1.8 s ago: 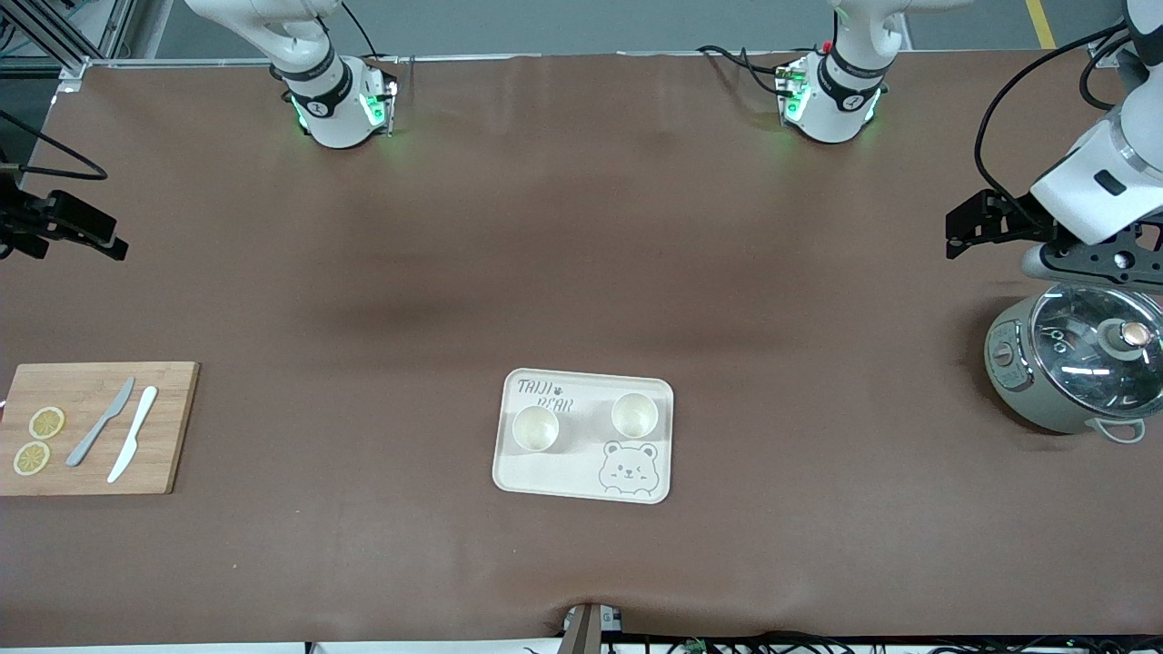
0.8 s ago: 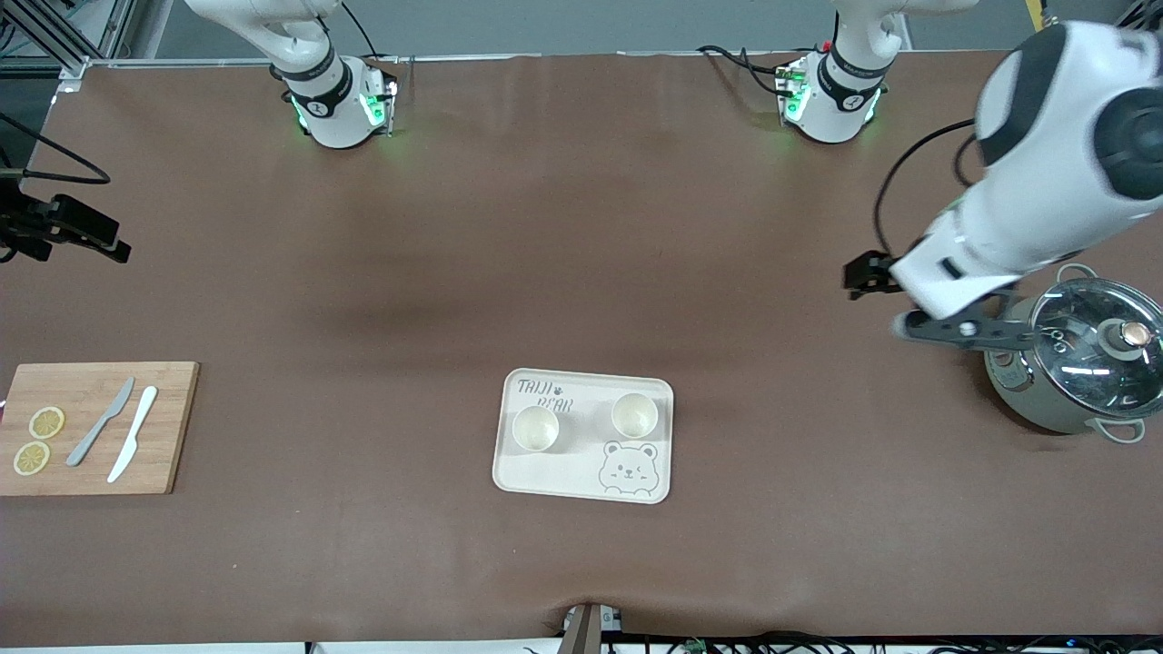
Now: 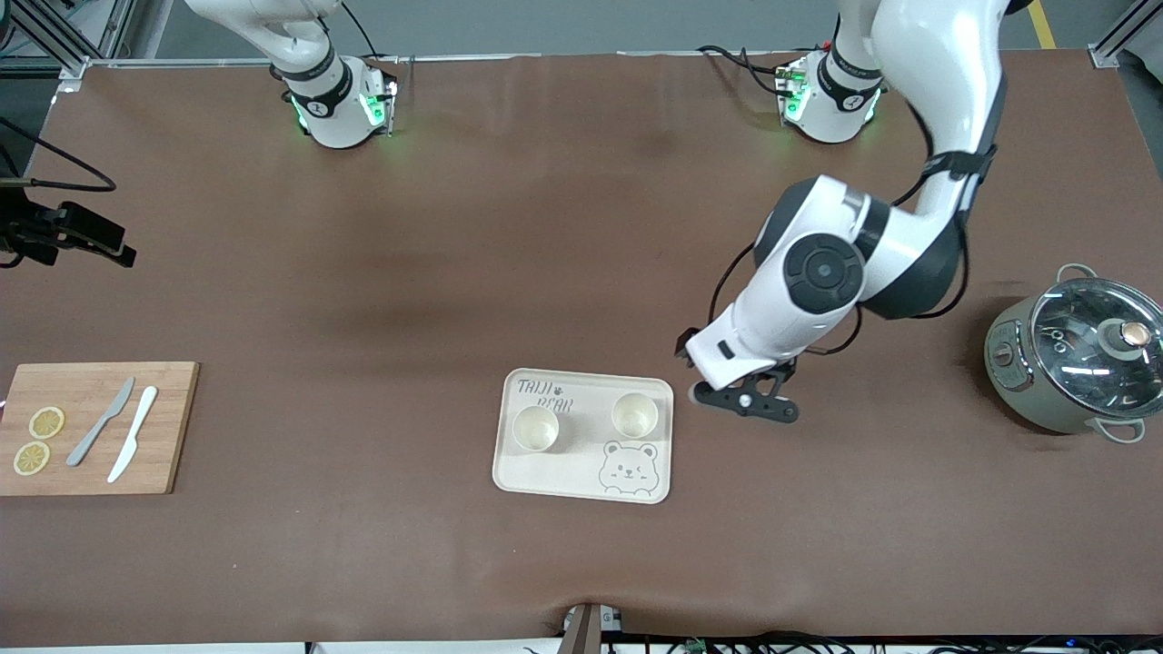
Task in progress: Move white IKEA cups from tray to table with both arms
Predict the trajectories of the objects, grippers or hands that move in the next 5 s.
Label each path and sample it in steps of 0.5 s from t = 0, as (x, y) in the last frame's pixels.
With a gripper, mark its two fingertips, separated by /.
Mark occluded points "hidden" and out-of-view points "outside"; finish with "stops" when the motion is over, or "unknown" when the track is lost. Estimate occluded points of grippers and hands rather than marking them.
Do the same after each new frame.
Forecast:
white cup: (634, 414) (634, 414) (634, 414) (634, 414) (634, 414) (634, 414) (634, 414) (634, 414) (637, 412) (695, 395) (764, 374)
robot's left gripper: (691, 362)/(749, 376) (647, 385)/(700, 400) (641, 399)/(693, 415) (639, 418)/(691, 433) (640, 423)/(691, 438) (632, 417)/(682, 432) (630, 419)/(677, 433) (644, 427)/(658, 429) (650, 427)/(652, 427) (698, 400)/(700, 401) (784, 383)/(785, 383)
robot's right gripper: (61, 260)/(132, 261) (61, 260)/(133, 261) (60, 263)/(131, 264) (123, 293)/(184, 299) (263, 326)/(321, 339) (362, 367)/(415, 385) (437, 377)/(487, 398) (465, 399)/(512, 419) (481, 405)/(527, 423) (493, 408)/(538, 424) (496, 410)/(542, 424)

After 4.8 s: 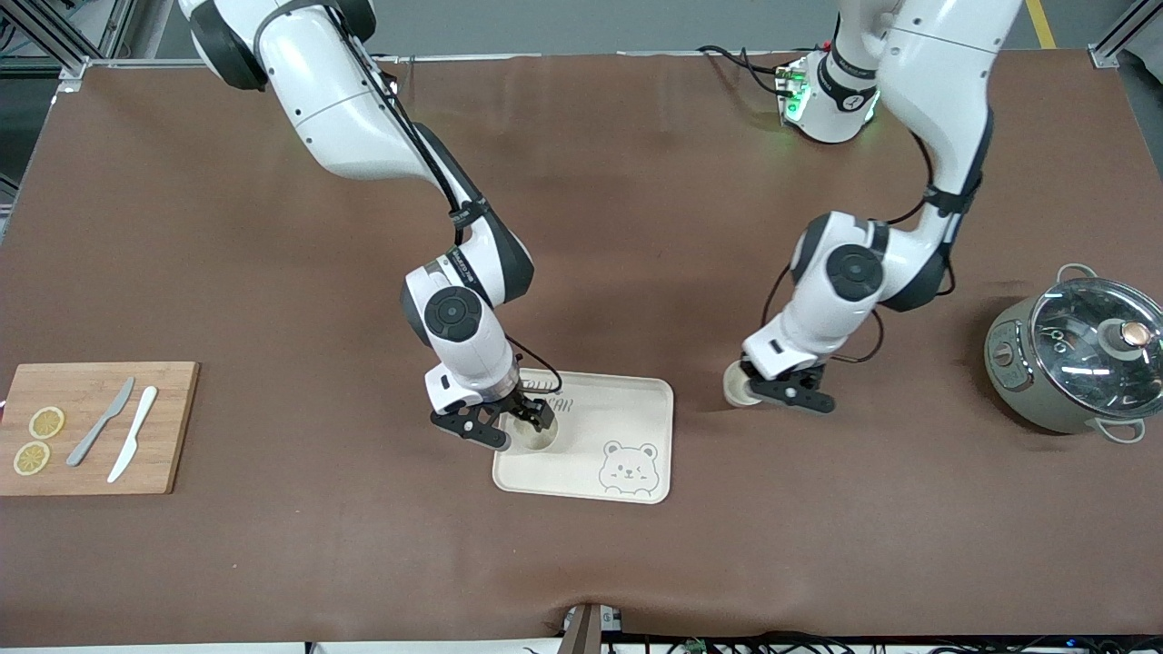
white cup: (536, 429) (536, 429) (536, 429) (533, 426) (532, 425) (490, 425) (402, 425) (345, 418) (313, 418) stops
white cup: (747, 383) (782, 365) (788, 353) (819, 335) (833, 332) (830, 339) stops
robot's left gripper: (760, 392)/(762, 392) (798, 376)/(800, 377) (803, 364)/(804, 365) (834, 345)/(836, 346) (852, 345)/(854, 346) (842, 353)/(843, 354) (839, 356)/(840, 357) (835, 359)/(837, 359) (842, 358)/(844, 358) (833, 353)/(859, 366) (848, 344)/(896, 366)
robot's right gripper: (493, 410)/(538, 426) (499, 410)/(544, 424) (504, 416)/(535, 426) (515, 423)/(520, 424) (517, 424)/(519, 424) (486, 425)/(488, 425) (383, 426)/(385, 426) (329, 422)/(331, 422) (298, 425)/(300, 425) stops

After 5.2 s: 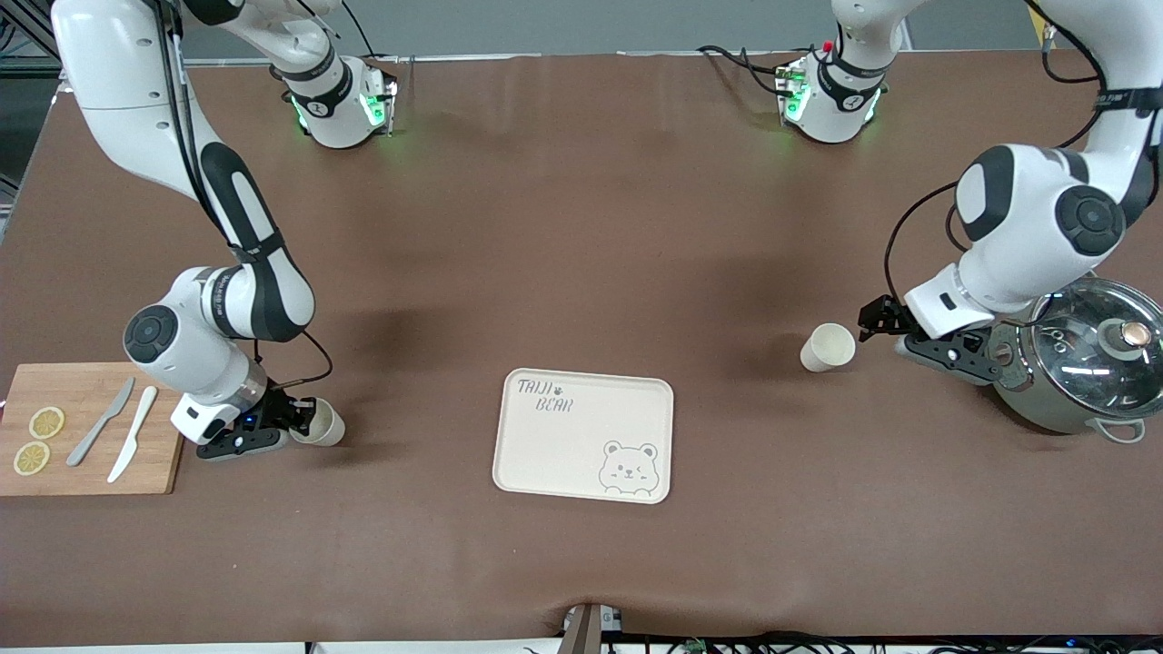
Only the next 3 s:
robot's left gripper: (862, 338)/(916, 358) (855, 339)/(915, 353) (872, 340)/(938, 352) (897, 310)/(971, 323) (894, 260)/(972, 272) (883, 258)/(960, 272) (868, 262)/(940, 276)
robot's right gripper: (302, 431)/(304, 431) (302, 432)/(304, 431) (292, 434)/(312, 430) (271, 436)/(319, 426) (245, 437)/(295, 426) (141, 388)/(200, 376) (3, 272)/(78, 262)

